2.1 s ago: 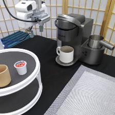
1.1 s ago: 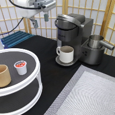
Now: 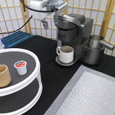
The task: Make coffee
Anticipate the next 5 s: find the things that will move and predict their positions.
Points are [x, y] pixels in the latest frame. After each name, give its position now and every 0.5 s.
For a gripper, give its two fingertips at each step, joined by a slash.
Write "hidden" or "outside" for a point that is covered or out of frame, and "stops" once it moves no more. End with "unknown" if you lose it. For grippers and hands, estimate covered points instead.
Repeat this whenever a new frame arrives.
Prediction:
grey coffee machine lid with silver handle: [68, 22] [69, 20] [69, 17] [70, 15] [70, 13] stops

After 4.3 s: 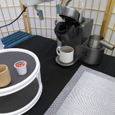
white coffee pod with red label: [21, 68] [21, 68] [21, 68] [21, 68] [21, 68] [21, 68] [21, 68] [20, 68] [19, 68] [18, 67] [22, 60]
gripper: outside outside outside outside outside outside/[8, 2] [12, 5]/[11, 8] [13, 9]/[12, 12] [13, 10]/[13, 13] [13, 12]/[13, 13] [9, 4]/[8, 5]

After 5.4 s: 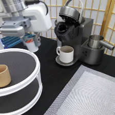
white coffee pod with red label: [31, 45] [41, 35] [51, 25] [57, 19] [57, 21] [58, 23] [59, 24] [60, 25] [60, 26] [61, 27] [62, 27]
gripper: outside outside outside outside outside outside outside outside outside outside [70, 1]/[70, 1]

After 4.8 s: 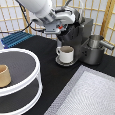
white coffee pod with red label: [62, 27] [62, 27] [63, 27] [63, 27] [63, 27] [63, 27] [63, 27] [63, 27] [63, 27] [64, 27] [66, 28]
grey coffee machine lid with silver handle: [71, 13] [71, 13] [71, 13] [70, 14] [70, 14] [70, 14] [70, 14] [70, 14] [70, 14] [70, 14] [69, 18]
gripper: outside [70, 0]/[70, 1] [71, 1]/[71, 1] [73, 0]/[74, 0] outside/[74, 2] outside outside outside outside outside outside

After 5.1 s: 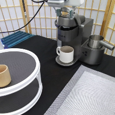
grey coffee machine lid with silver handle: [69, 19] [69, 20] [69, 20] [69, 20] [69, 20] [69, 21] [69, 22] [69, 23] stops
gripper: outside outside outside outside outside outside outside [68, 5]/[69, 9] [64, 9]/[65, 13] outside outside

